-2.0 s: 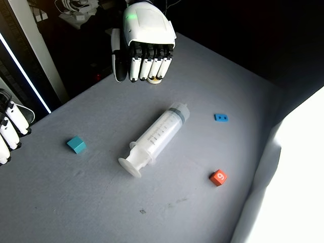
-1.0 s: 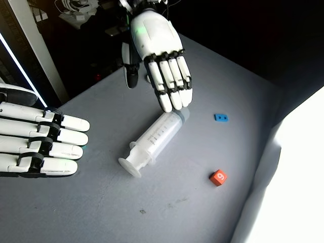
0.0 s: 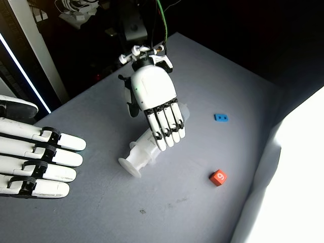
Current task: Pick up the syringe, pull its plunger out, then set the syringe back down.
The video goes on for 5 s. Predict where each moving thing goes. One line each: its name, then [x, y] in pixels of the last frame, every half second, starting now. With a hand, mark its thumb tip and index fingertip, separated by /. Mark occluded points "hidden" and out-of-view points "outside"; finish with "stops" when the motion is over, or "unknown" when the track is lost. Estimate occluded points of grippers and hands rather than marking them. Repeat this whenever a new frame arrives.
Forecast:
large translucent syringe: [156, 139] [156, 139] [155, 138] [154, 137] [144, 128] [134, 120] [124, 112] [123, 112] [124, 112] [122, 112] [116, 112]
left robot hand: [37, 109]/[86, 145] [37, 111]/[85, 147] [39, 110]/[87, 146] [39, 104]/[88, 141] [49, 105]/[100, 136] [59, 106]/[113, 130] [68, 107]/[126, 125] [94, 109]/[149, 128] [97, 120]/[146, 141] [96, 120]/[138, 139] [91, 121]/[130, 139]
right robot hand: [134, 116]/[163, 150] [135, 126]/[166, 159] [147, 131]/[176, 160] [146, 130]/[168, 147] [139, 120]/[160, 140] [131, 111]/[153, 133] [124, 101]/[146, 126] [123, 99]/[145, 124] [123, 100]/[146, 123] [121, 99]/[144, 124] [117, 99]/[140, 125]

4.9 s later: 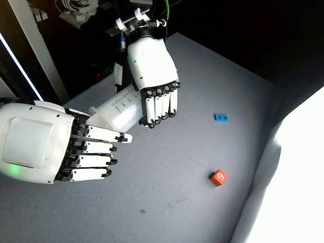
large translucent syringe: [118, 111] [107, 113] [93, 123] [81, 130] [77, 134] [95, 135] [114, 132] [126, 129] [135, 125] [139, 121] [138, 120]
left robot hand: [94, 120]/[132, 139] [80, 125]/[120, 142] [56, 137]/[89, 154] [30, 148]/[63, 170] [17, 157]/[50, 179] [22, 136]/[55, 230] [26, 126]/[58, 238] [27, 128]/[58, 236] [27, 132]/[59, 235] stops
right robot hand: [118, 99]/[141, 124] [110, 98]/[133, 127] [108, 96]/[130, 127] [108, 95]/[130, 127] [110, 96]/[132, 127] [120, 98]/[143, 123] [132, 94]/[156, 119] [138, 97]/[161, 118] [141, 101]/[163, 117] [142, 102]/[161, 115] [140, 102]/[160, 115]

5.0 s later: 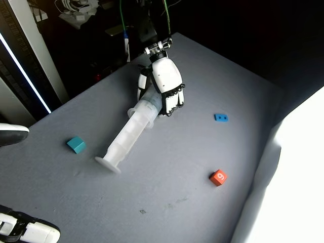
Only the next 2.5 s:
left robot hand: [29, 132]/[60, 235] [29, 133]/[61, 231] [29, 136]/[58, 226] [27, 148]/[38, 213] [25, 160]/[18, 200] [23, 170]/[2, 190]
right robot hand: [140, 102]/[160, 115] [133, 105]/[166, 123] [125, 106]/[166, 126] [115, 94]/[147, 108] [104, 83]/[127, 90] [96, 74]/[112, 76]

